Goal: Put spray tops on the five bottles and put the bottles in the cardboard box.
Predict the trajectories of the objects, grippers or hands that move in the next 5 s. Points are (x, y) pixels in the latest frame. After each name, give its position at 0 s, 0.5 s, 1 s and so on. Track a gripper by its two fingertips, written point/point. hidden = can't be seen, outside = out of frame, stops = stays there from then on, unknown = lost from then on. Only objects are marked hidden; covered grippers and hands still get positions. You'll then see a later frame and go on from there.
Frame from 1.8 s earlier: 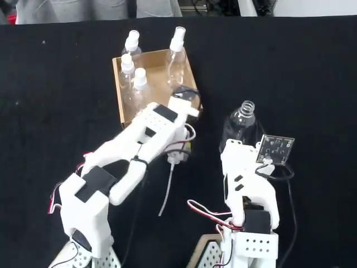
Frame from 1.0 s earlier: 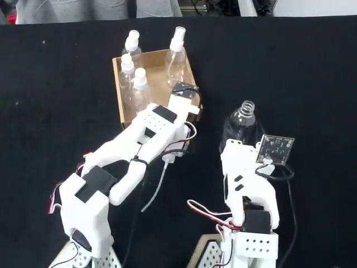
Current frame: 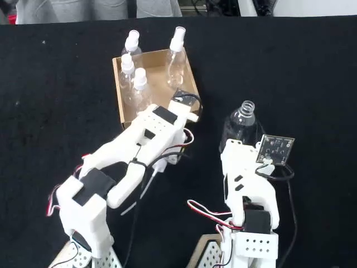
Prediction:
white spray top with tube: (160, 164) (158, 160) (147, 145) (136, 131) (122, 117) (98, 110) (81, 111) (76, 111) (80, 111) (92, 110) (111, 118)
clear plastic bottle: (239, 130) (239, 130) (227, 132) (216, 134) (201, 138) (178, 153) (165, 163) (160, 167) stops
left gripper: (161, 154)/(171, 161) (157, 150)/(168, 157) (145, 136)/(156, 140) (133, 121)/(144, 122) (116, 107)/(128, 105) (84, 101)/(95, 95) (64, 100)/(72, 93) (59, 101)/(65, 93) (63, 101)/(70, 94) (77, 100)/(86, 93) (99, 107)/(110, 102)
right gripper: (227, 118)/(256, 117) (227, 118)/(256, 117) (214, 121)/(243, 118) (202, 125)/(229, 119) (186, 132)/(212, 123) (162, 151)/(184, 134) (149, 164)/(168, 143) (144, 170)/(163, 147) stops

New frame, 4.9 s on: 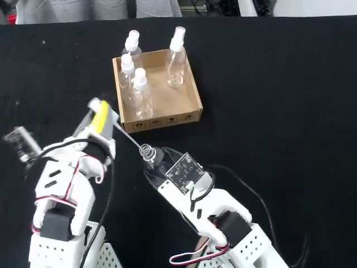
white spray top with tube: (107, 116) (126, 125) (141, 132) (152, 136) (155, 132) (159, 125) (161, 121) (161, 120) (160, 120) (158, 123) (155, 127)
clear plastic bottle: (160, 167) (160, 167) (163, 164) (168, 159) (171, 155) (173, 150) (174, 147) (174, 146) (172, 145) (168, 147) (164, 148)
left gripper: (95, 106)/(105, 100) (115, 115)/(127, 110) (130, 122)/(142, 119) (141, 126)/(154, 123) (141, 125)/(157, 122) (139, 125)/(162, 122) (127, 120)/(154, 115) (108, 111)/(134, 103) (105, 109)/(129, 101) (114, 111)/(135, 105) (122, 113)/(141, 109)
right gripper: (144, 170)/(163, 147) (144, 169)/(162, 147) (146, 166)/(165, 145) (151, 161)/(171, 140) (153, 156)/(174, 136) (155, 149)/(178, 131) (156, 145)/(180, 128) (156, 144)/(179, 126) (154, 143)/(178, 125) (151, 145)/(174, 127) (148, 148)/(170, 129)

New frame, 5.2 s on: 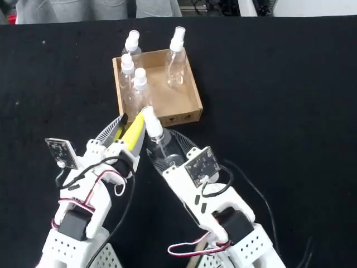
white spray top with tube: (155, 128) (161, 130) (164, 132) (162, 135) (165, 134) (168, 133) (171, 132) (180, 126) (180, 113) (178, 99) (169, 87)
clear plastic bottle: (162, 149) (165, 149) (165, 148) (163, 148) (166, 147) (169, 146) (172, 145) (179, 141) (180, 125) (179, 107) (174, 97)
left gripper: (126, 113)/(143, 111) (134, 117)/(151, 116) (138, 118)/(155, 118) (136, 119)/(153, 119) (115, 121)/(131, 119) (94, 124)/(109, 118) (73, 126)/(88, 118) (74, 134)/(89, 125) stops
right gripper: (147, 149)/(168, 130) (148, 149)/(170, 130) (149, 150)/(171, 130) (148, 150)/(170, 130) (151, 149)/(173, 129) (154, 147)/(177, 129) (157, 145)/(180, 128) (165, 140)/(190, 125) (164, 125)/(191, 110) (162, 107)/(189, 91) (156, 96)/(183, 81)

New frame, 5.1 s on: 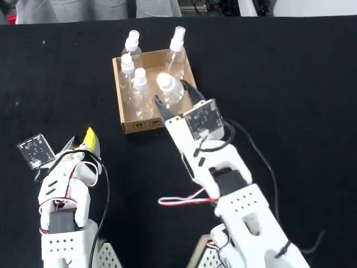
white spray top with tube: (167, 85) (171, 67) (171, 63) (172, 69) (175, 69) (177, 67) stops
clear plastic bottle: (172, 97) (177, 83) (175, 82) (176, 87) (177, 87) (178, 86) stops
right gripper: (155, 95)/(181, 80) (160, 79)/(186, 66) (159, 76)/(185, 66) (162, 82)/(188, 73) (164, 83)/(190, 75) (166, 82)/(192, 76) (168, 81)/(194, 76) (170, 85)/(197, 79) (172, 90)/(196, 87) (176, 93)/(197, 89) (181, 94)/(196, 91)

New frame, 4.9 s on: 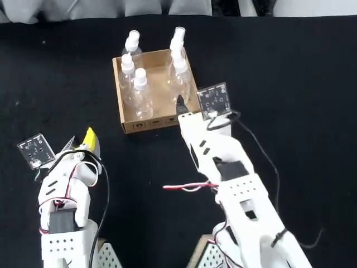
left gripper: (75, 135)/(90, 127) (75, 135)/(90, 127) (75, 135)/(90, 127) (75, 135)/(90, 127) (75, 135)/(90, 127) (75, 135)/(90, 127) (75, 135)/(90, 127) (78, 146)/(92, 137) (83, 166)/(98, 160) (86, 177)/(101, 173) (88, 181)/(102, 179)
right gripper: (180, 94)/(198, 92) (187, 91)/(194, 89) (203, 90)/(212, 88) (221, 102)/(230, 101) (236, 115)/(245, 115) (236, 132)/(245, 132) (231, 147)/(239, 148) (230, 165)/(238, 166) (229, 173)/(238, 174) stops

